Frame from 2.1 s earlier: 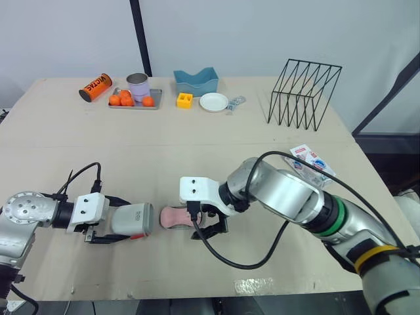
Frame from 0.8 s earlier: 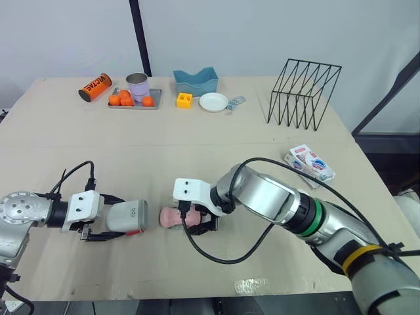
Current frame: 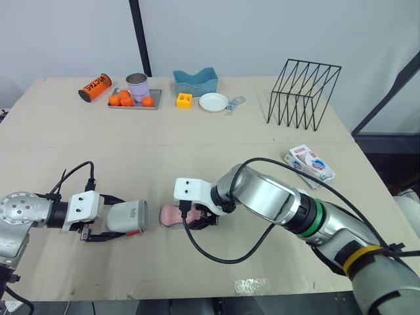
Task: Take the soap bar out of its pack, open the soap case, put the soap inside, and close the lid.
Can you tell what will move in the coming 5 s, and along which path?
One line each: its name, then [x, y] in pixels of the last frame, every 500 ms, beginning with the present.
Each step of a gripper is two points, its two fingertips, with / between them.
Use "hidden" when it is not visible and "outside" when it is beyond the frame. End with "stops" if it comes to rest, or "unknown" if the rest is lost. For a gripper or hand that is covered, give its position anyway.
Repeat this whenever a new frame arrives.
pink soap bar: [181, 215] [205, 213] [217, 207] [209, 204] [204, 203] [209, 207] [207, 206] [206, 206] [205, 205] [205, 203] [204, 199]
grey soap case with red tab: [127, 217] [130, 211] [148, 209] [157, 208] [165, 207] [167, 209] [169, 208] [172, 207] [175, 206] [177, 204] [181, 201]
left gripper: [127, 233]/[128, 203] [131, 228]/[131, 198] [149, 225]/[150, 196] [158, 223]/[160, 194] [165, 222]/[168, 194] [166, 223]/[169, 195] [169, 222]/[172, 194] [172, 222]/[174, 193] [175, 221]/[177, 192] [177, 219]/[179, 191] [181, 215]/[183, 188]
right gripper: [186, 226]/[188, 206] [212, 226]/[214, 204] [224, 220]/[226, 199] [217, 218]/[219, 196] [212, 217]/[214, 195] [217, 220]/[219, 198] [215, 219]/[217, 198] [213, 218]/[215, 197] [212, 217]/[214, 196] [209, 214]/[211, 194] [208, 211]/[211, 191]

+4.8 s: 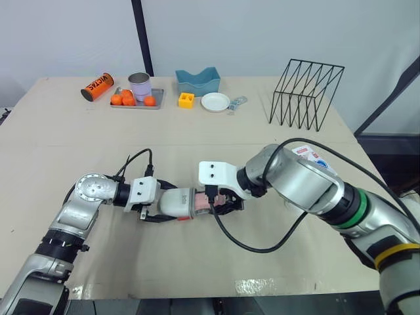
pink soap bar: [205, 201] [199, 198] [188, 198] [185, 198] [187, 197] [190, 196] [191, 196] [181, 199] [179, 196] [182, 194] hidden
grey soap case with red tab: [178, 203] [185, 199] [186, 198] [183, 198] [184, 197] [188, 196] [188, 196] [177, 199] [176, 196] [178, 194] [181, 193]
left gripper: [178, 217]/[180, 190] [185, 214]/[187, 186] [186, 213]/[187, 185] [183, 213]/[184, 185] [184, 212]/[185, 184] [188, 211]/[188, 182] [188, 211]/[189, 182] [177, 215]/[176, 186] [175, 212]/[175, 183] [178, 211]/[177, 181] [182, 209]/[179, 179]
right gripper: [209, 212]/[212, 192] [207, 211]/[209, 187] [214, 205]/[216, 175] [223, 197]/[226, 171] [215, 203]/[217, 185] [210, 200]/[212, 182] [219, 202]/[220, 184] [219, 204]/[223, 188] [206, 195]/[211, 196] [185, 198]/[195, 199] [180, 193]/[193, 199]

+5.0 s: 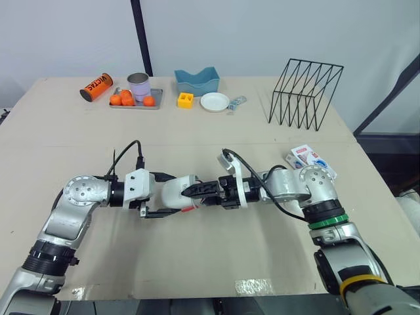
pink soap bar: hidden hidden hidden hidden [186, 190] [186, 190] [186, 189] [186, 189] [184, 189] [192, 186] [213, 180]
grey soap case with red tab: [181, 193] [182, 192] [183, 191] [183, 191] [183, 191] [183, 190] [183, 190] [182, 190] [181, 190] [189, 187] [210, 182]
left gripper: [182, 209]/[179, 179] [183, 209]/[180, 178] [183, 208]/[181, 178] [184, 208]/[181, 177] [184, 208]/[181, 177] [183, 208]/[181, 177] [183, 207]/[181, 176] [182, 207]/[180, 176] [181, 208]/[178, 176] [173, 207]/[170, 174] [157, 201]/[152, 171]
right gripper: [180, 193]/[193, 199] [181, 192]/[194, 198] [182, 191]/[194, 196] [181, 194]/[193, 196] [176, 201]/[188, 197] [176, 200]/[188, 197] [176, 199]/[188, 196] [176, 199]/[187, 196] [175, 198]/[186, 196] [183, 197]/[194, 192] [206, 193]/[215, 185]

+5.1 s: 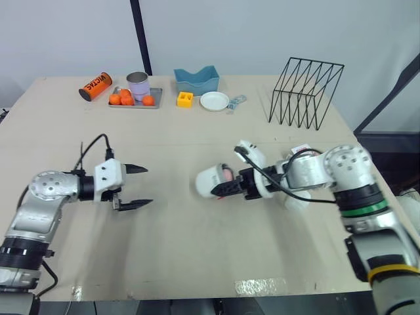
pink soap bar: [217, 179] [234, 173] [230, 182] [222, 190] [219, 189] [215, 191] [216, 192] [216, 194] [199, 191] [183, 182] [182, 180]
grey soap case with red tab: [214, 180] [230, 175] [228, 184] [220, 191] [217, 191] [214, 192] [214, 193] [213, 195] [198, 192] [183, 184] [180, 183]
left gripper: [154, 200]/[148, 171] [161, 186]/[154, 159] [186, 191]/[179, 161] [207, 198]/[201, 166] [218, 204]/[212, 172] [220, 204]/[214, 175] [220, 200]/[214, 179] [217, 201]/[212, 181] [202, 197]/[195, 179] [189, 187]/[177, 173] [187, 185]/[174, 172]
right gripper: [211, 192]/[219, 183] [238, 190]/[238, 175] [238, 197]/[236, 182] [231, 203]/[229, 188] [228, 203]/[225, 188] [223, 204]/[222, 189] [220, 206]/[219, 188] [216, 207]/[215, 175] [223, 191]/[227, 162] [226, 164]/[246, 149] [237, 171]/[260, 165]

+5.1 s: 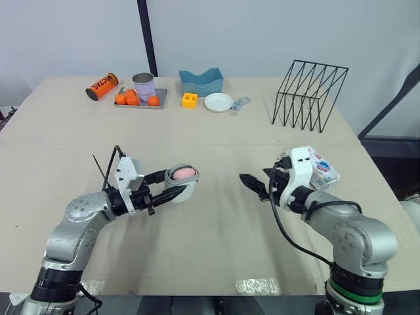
pink soap bar: [182, 180] [192, 189] [201, 196] [204, 196] [203, 196] [202, 195] [201, 195] [200, 195] [202, 198] [206, 204] [209, 208]
grey soap case with red tab: [180, 183] [191, 191] [200, 198] [204, 198] [203, 198] [201, 197] [201, 197] [200, 196] [202, 200] [206, 205] [209, 210]
white soap case lid: hidden hidden [300, 202] [300, 202] [301, 202] [303, 203] [302, 202] [301, 201] [292, 191] [278, 175] [255, 168]
left gripper: [187, 186]/[174, 173] [196, 196]/[184, 180] [204, 205]/[194, 186] [207, 204]/[198, 186] [207, 204]/[198, 186] [206, 203]/[196, 186] [206, 203]/[195, 186] [205, 202]/[194, 186] [206, 206]/[196, 189] [209, 212]/[200, 194] [211, 217]/[203, 198]
right gripper: [239, 175]/[262, 169] [264, 171]/[289, 168] [286, 171]/[311, 169] [286, 186]/[311, 182] [286, 201]/[308, 192] [291, 201]/[311, 194] [290, 201]/[309, 193] [288, 200]/[307, 192] [281, 194]/[298, 183] [270, 183]/[284, 169] [252, 181]/[262, 162]

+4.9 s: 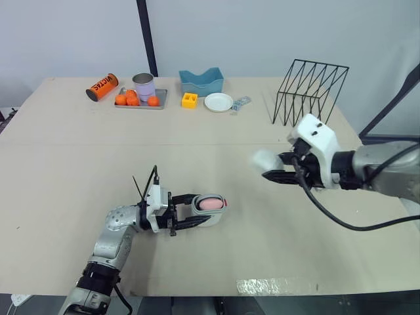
pink soap bar: [209, 208] [212, 210] [216, 213] hidden hidden hidden hidden hidden hidden hidden hidden
grey soap case with red tab: [209, 210] [212, 212] [215, 214] [216, 212] [217, 212] [218, 212] [219, 212] stops
white soap case lid: [267, 162] [230, 187] [223, 200] [218, 204] [217, 205] [219, 206] [220, 206] [220, 205] [222, 204] stops
left gripper: [211, 217]/[203, 198] [214, 219]/[206, 199] [218, 221]/[210, 200] [219, 220]/[210, 199] [220, 221]/[211, 199] [221, 221]/[214, 199] [222, 220]/[214, 199] stops
right gripper: [261, 175]/[273, 157] [232, 202]/[234, 177] [228, 214]/[225, 189] [223, 216]/[220, 192] [222, 218]/[219, 193] [224, 218]/[221, 193] [225, 218]/[222, 193] [225, 218]/[222, 193] [227, 217]/[224, 192] stops

